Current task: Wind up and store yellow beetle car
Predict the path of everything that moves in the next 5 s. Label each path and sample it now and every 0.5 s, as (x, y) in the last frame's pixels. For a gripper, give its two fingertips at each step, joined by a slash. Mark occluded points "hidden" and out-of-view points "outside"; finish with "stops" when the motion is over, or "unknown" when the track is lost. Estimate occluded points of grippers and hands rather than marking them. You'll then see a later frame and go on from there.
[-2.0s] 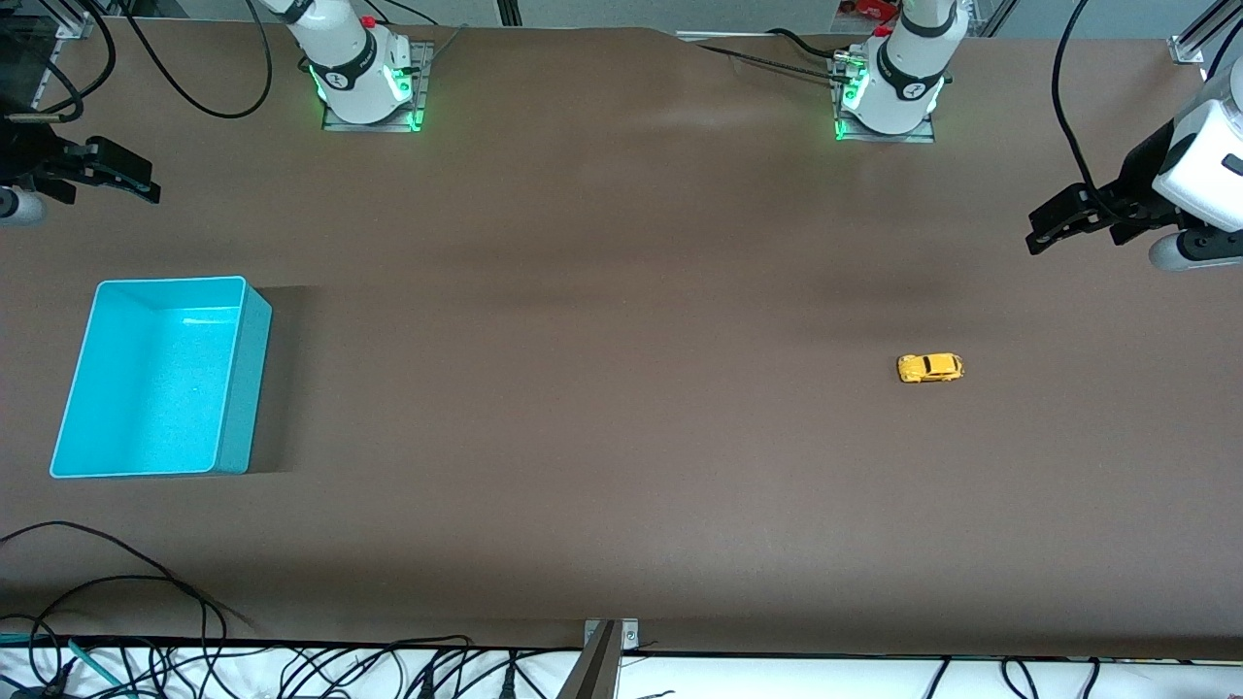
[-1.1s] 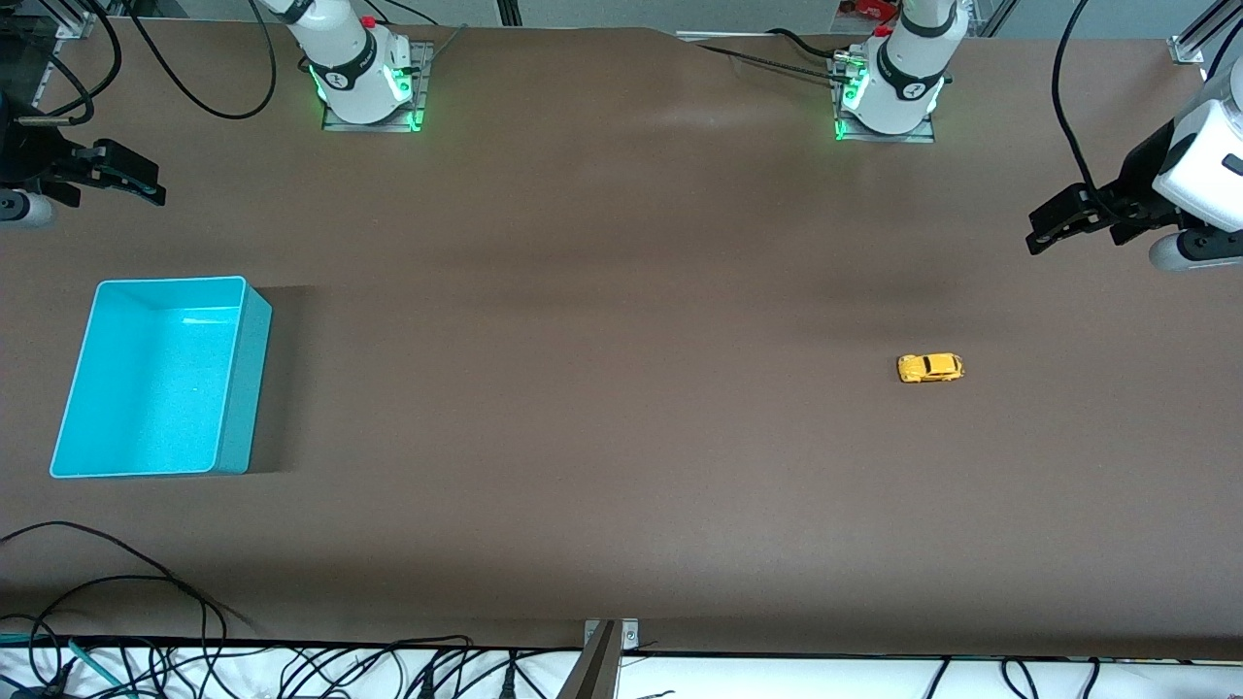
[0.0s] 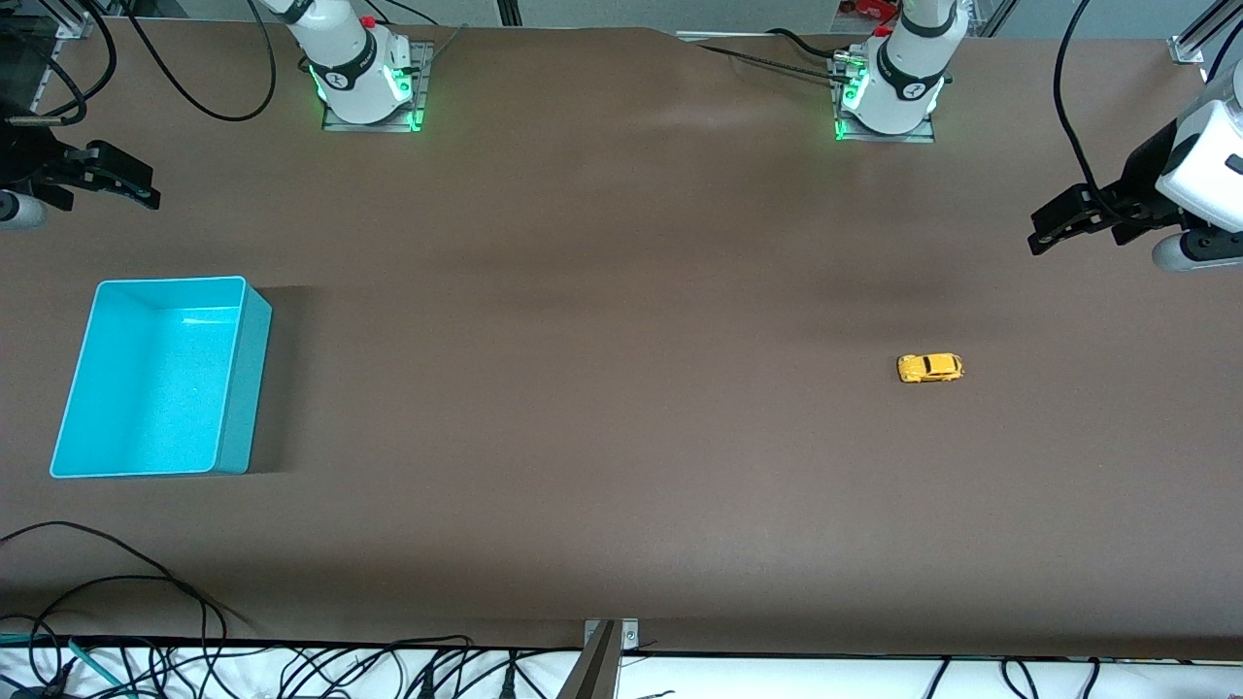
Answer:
robot's left gripper: (1035, 246)/(1112, 237) (1037, 246)/(1114, 237) (1033, 246)/(1110, 237) (1033, 246)/(1110, 237) (1033, 246)/(1110, 237) (1037, 249)/(1113, 235) (1075, 270)/(1146, 246) (1073, 303)/(1128, 259) (1086, 360)/(1113, 303) (1041, 382)/(1043, 322) (995, 373)/(990, 318)
robot's right gripper: (73, 203)/(153, 201) (78, 203)/(159, 200) (78, 188)/(158, 184) (77, 183)/(158, 180) (79, 181)/(159, 177) (82, 174)/(162, 171) (82, 155)/(164, 151) (72, 145)/(154, 143) (67, 135)/(149, 135) stops

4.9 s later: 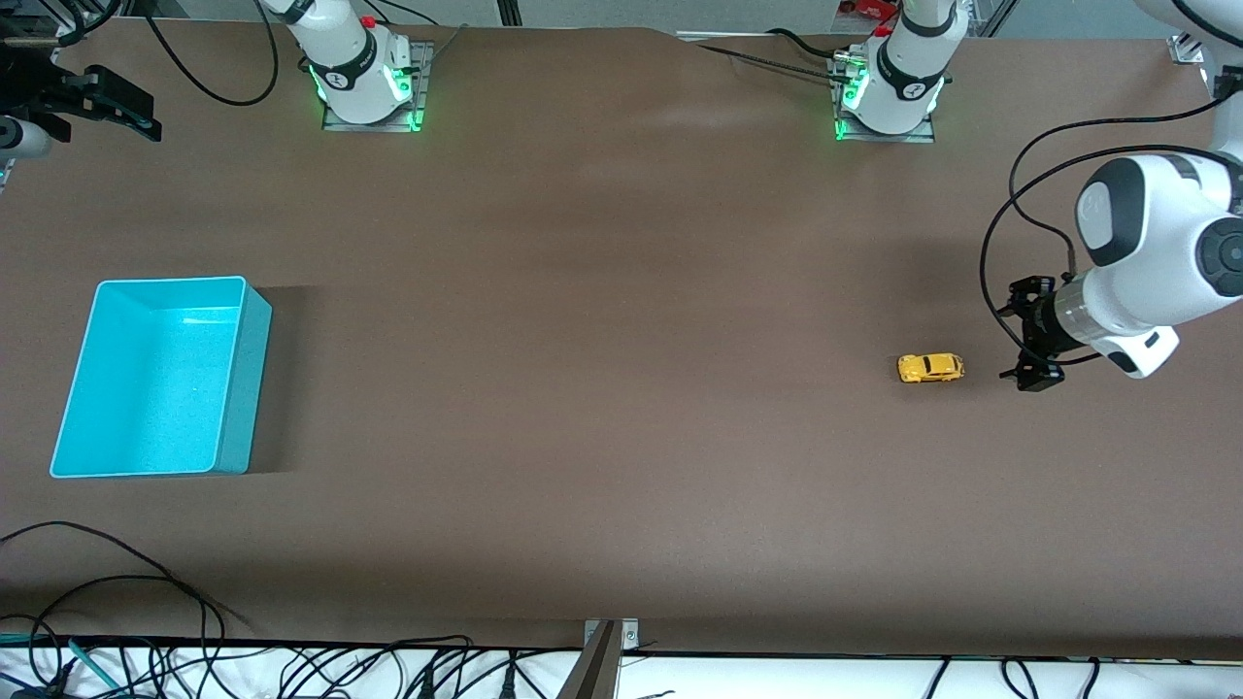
yellow beetle toy car: (930, 367) (930, 367) (930, 367) (930, 367) (930, 367) (920, 367) (917, 367) (922, 366) (940, 367) (975, 369) (1007, 371)
robot's left gripper: (1003, 374)/(999, 318) (966, 376)/(960, 325) (943, 387)/(935, 338) (939, 382)/(933, 346) (936, 377)/(932, 355) (929, 377)/(926, 355) (922, 377)/(919, 354) (926, 376)/(923, 354) (941, 377)/(939, 355) (981, 380)/(979, 357) (1019, 382)/(1017, 360)
robot's right gripper: (71, 134)/(154, 133) (72, 127)/(156, 125) (66, 126)/(150, 125) (42, 172)/(125, 175) (78, 241)/(158, 241) stops

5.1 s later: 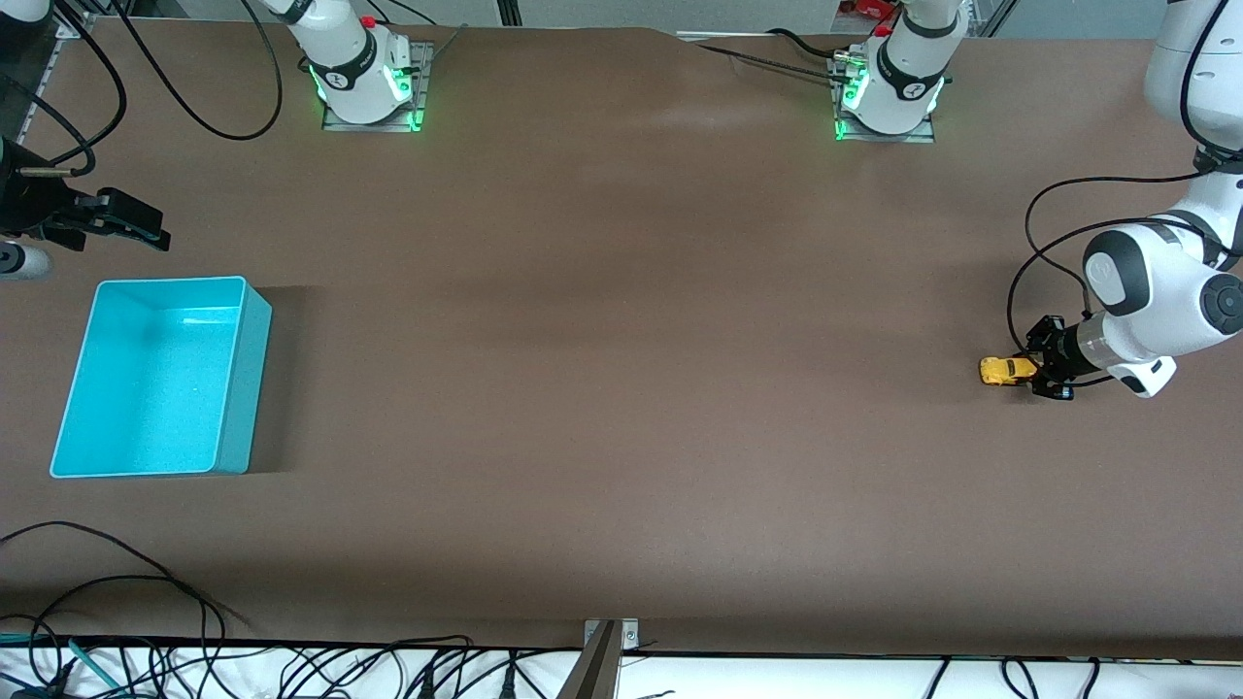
yellow beetle toy car: (1012, 371) (1009, 371) (868, 366) (679, 360) (406, 352) (311, 350) stops
robot's left gripper: (1020, 382)/(1017, 360) (1024, 384)/(1022, 358) (1058, 399)/(1057, 348) (1057, 398)/(1057, 347) (1062, 398)/(1062, 346) (1070, 397)/(1069, 344) (1063, 402)/(1064, 348) (1069, 392)/(1077, 334) (1094, 373)/(1107, 316) (1105, 354)/(1121, 298) (1123, 332)/(1156, 283)
robot's right gripper: (85, 243)/(163, 243) (86, 243)/(163, 242) (86, 243)/(163, 242) (88, 243)/(166, 242) (93, 245)/(170, 244) (111, 253)/(187, 251) (172, 283)/(242, 277) (170, 291)/(234, 308) (220, 305)/(253, 355) (278, 328)/(285, 379) (297, 319)/(300, 367)

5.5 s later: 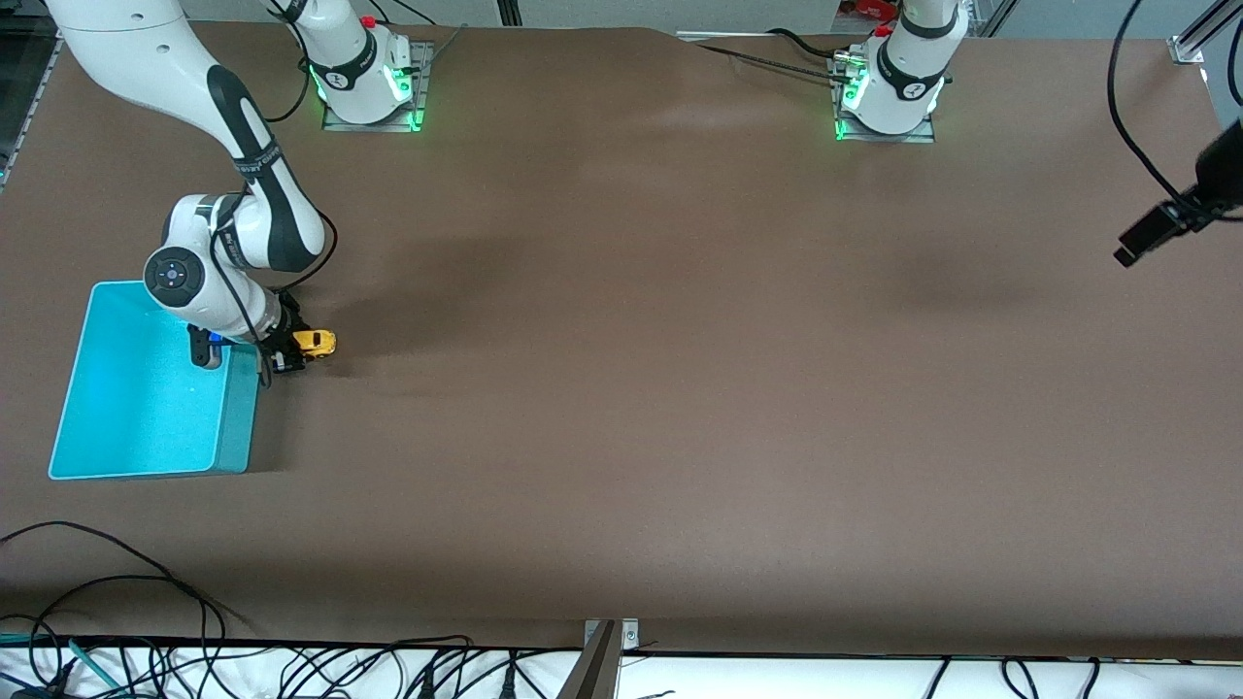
yellow beetle toy car: (305, 346) (282, 345) (256, 343) (152, 325) (162, 342) (181, 353) stops
robot's left gripper: (1123, 262)/(1186, 229) (1067, 219)/(1139, 193) (1070, 196)/(1151, 179) (1095, 200)/(1179, 185) (1084, 192)/(1167, 181) (1084, 190)/(1168, 179) (1081, 189)/(1165, 179) stops
robot's right gripper: (304, 330)/(306, 359) (296, 344)/(299, 368) (246, 335)/(257, 359) (139, 314)/(160, 333) (153, 335)/(174, 350) (164, 340)/(191, 358) (132, 342)/(176, 370) (79, 318)/(135, 337) (31, 294)/(99, 299) (41, 277)/(120, 271) (71, 207)/(146, 204)

